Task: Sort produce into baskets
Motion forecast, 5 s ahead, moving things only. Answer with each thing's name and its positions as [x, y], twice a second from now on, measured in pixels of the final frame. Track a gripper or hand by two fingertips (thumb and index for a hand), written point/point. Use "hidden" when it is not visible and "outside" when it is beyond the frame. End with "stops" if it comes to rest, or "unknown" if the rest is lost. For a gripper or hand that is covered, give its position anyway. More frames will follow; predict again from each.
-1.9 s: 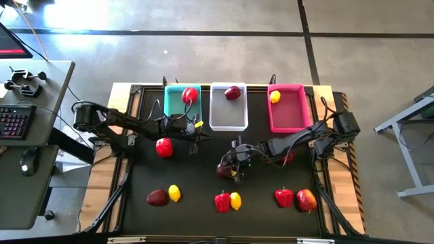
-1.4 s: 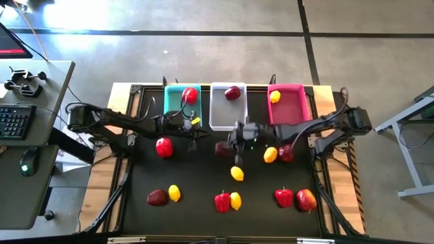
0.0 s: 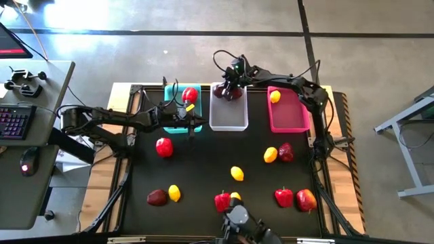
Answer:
yellow lemon: [237, 174] [237, 174] [237, 174] [237, 174] [237, 174] [237, 174] [237, 174] [237, 174] [237, 174] [237, 174] [255, 147]
robot's left gripper: [209, 121]/[209, 121] [208, 123]/[208, 123] [210, 123]/[210, 123] [211, 127]/[211, 127] [213, 135]/[213, 135] [213, 133]/[213, 133] stops
robot's right gripper: [219, 88]/[219, 88] [218, 89]/[220, 86] [216, 86]/[216, 86] [231, 112]/[231, 112] [245, 132]/[245, 132] [247, 152]/[250, 147] [239, 167]/[243, 159] [236, 174]/[242, 166] [235, 173]/[241, 164] [238, 175]/[243, 168] [247, 158]/[250, 154]

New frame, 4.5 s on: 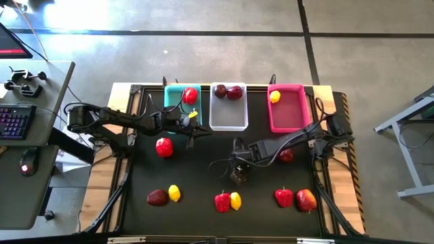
yellow lemon: [237, 174] [255, 147] [272, 120] [286, 98] stops
robot's right gripper: [238, 175]/[243, 168] [247, 158]/[250, 154] [279, 109]/[282, 106] [284, 97]/[289, 95] [285, 94]/[293, 91] [280, 97]/[285, 94] [271, 125]/[271, 124] [278, 166]/[278, 165] [281, 198]/[289, 193] stops

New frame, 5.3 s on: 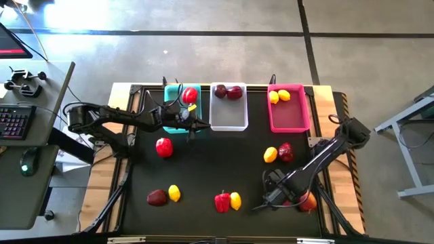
red bell pepper: [283, 197] [254, 159] [233, 127] [228, 121] [226, 121] [223, 121] [213, 114] [192, 97] [185, 96] [177, 94] [175, 94]
small red ball: hidden hidden [428, 82] [392, 81] [381, 67] [382, 53] [384, 43] [386, 35] [393, 37] [400, 38] [395, 36]
robot's left gripper: [211, 126]/[211, 126] [210, 119]/[210, 119] [211, 115]/[211, 116] [224, 117]/[223, 122] [228, 117]/[228, 122] [227, 121]/[227, 122] [217, 113]/[217, 113] [190, 91]/[190, 91] [176, 85]/[176, 85] [176, 88]/[177, 88] [175, 85]/[180, 88]
robot's right gripper: [276, 197]/[286, 191] [254, 163]/[260, 155] [231, 129]/[233, 119] [228, 126]/[228, 115] [226, 127]/[226, 116] [225, 128]/[225, 116] [225, 120]/[229, 104] stops

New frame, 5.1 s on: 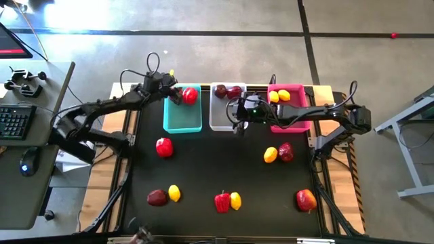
dark red apple: [157, 197] [157, 197] [157, 197] [157, 197] [157, 197] [159, 197] [161, 196] [163, 195] [174, 163] [201, 123] [214, 103]
robot's left gripper: [176, 83]/[182, 88] [188, 105]/[190, 110] [182, 150]/[182, 151] [158, 181]/[158, 183] [150, 195]/[153, 207] [155, 193]/[158, 206] [161, 190]/[162, 203] [158, 189]/[158, 198] [168, 160]/[168, 169] [199, 116]/[201, 124] [212, 102]/[214, 108]
robot's right gripper: [226, 121]/[229, 106] [219, 126]/[219, 125] [211, 131]/[211, 131] [211, 138]/[211, 138] [211, 139]/[211, 139] [212, 139]/[212, 139] [212, 139]/[212, 139] [212, 139]/[212, 139] [212, 130]/[212, 130] [213, 112]/[213, 112] [229, 96]/[229, 96]

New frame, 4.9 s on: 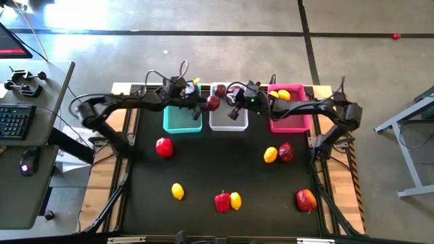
dark red apple: [212, 103] [221, 101] [223, 100] [220, 106] stops
orange-yellow lemon: [271, 155] [271, 155] [271, 155] [271, 155] [271, 155] [271, 155] [271, 155] hidden hidden hidden [271, 115]
hand on the left: outside outside outside outside [361, 136]/[358, 132] [357, 74]/[353, 70] [353, 38]/[349, 37] outside outside outside outside
robot's left gripper: [209, 102]/[211, 108] [216, 98]/[219, 105] [217, 97]/[221, 105] [215, 96]/[218, 104] [211, 105]/[211, 105] [204, 113]/[204, 113] stops
robot's right gripper: [228, 96]/[228, 96] [231, 97]/[231, 97] [234, 99]/[234, 99] [231, 102]/[231, 102] [228, 102]/[228, 102] [242, 124]/[242, 124] [270, 155]/[270, 153] [272, 160]/[267, 147] [272, 161]/[264, 149] [266, 155]/[264, 148] [268, 121]/[273, 117]

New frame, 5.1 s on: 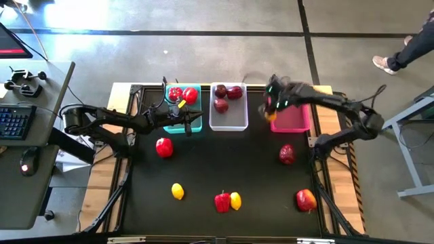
orange-yellow lemon: [271, 115] [278, 98] [294, 93] [298, 94] stops
hand on the left: outside [420, 13]/[414, 9] [415, 15]/[411, 11] [376, 14]/[369, 10] [415, 54]/[412, 47] outside outside outside outside outside outside
robot's left gripper: [204, 113]/[204, 113] [203, 114]/[203, 114] [203, 114]/[203, 114] [203, 114]/[203, 114] [203, 114]/[203, 114] [203, 114]/[203, 114] [199, 119]/[199, 119] [184, 144]/[184, 144] [165, 153]/[168, 158] [171, 149]/[173, 154] [170, 150]/[171, 153]
robot's right gripper: [269, 113]/[274, 110] [273, 94]/[278, 92] [289, 90]/[296, 88] [294, 91]/[300, 89] [292, 94]/[300, 91] [290, 85]/[301, 80] [268, 85]/[269, 85] [253, 100]/[253, 100] stops

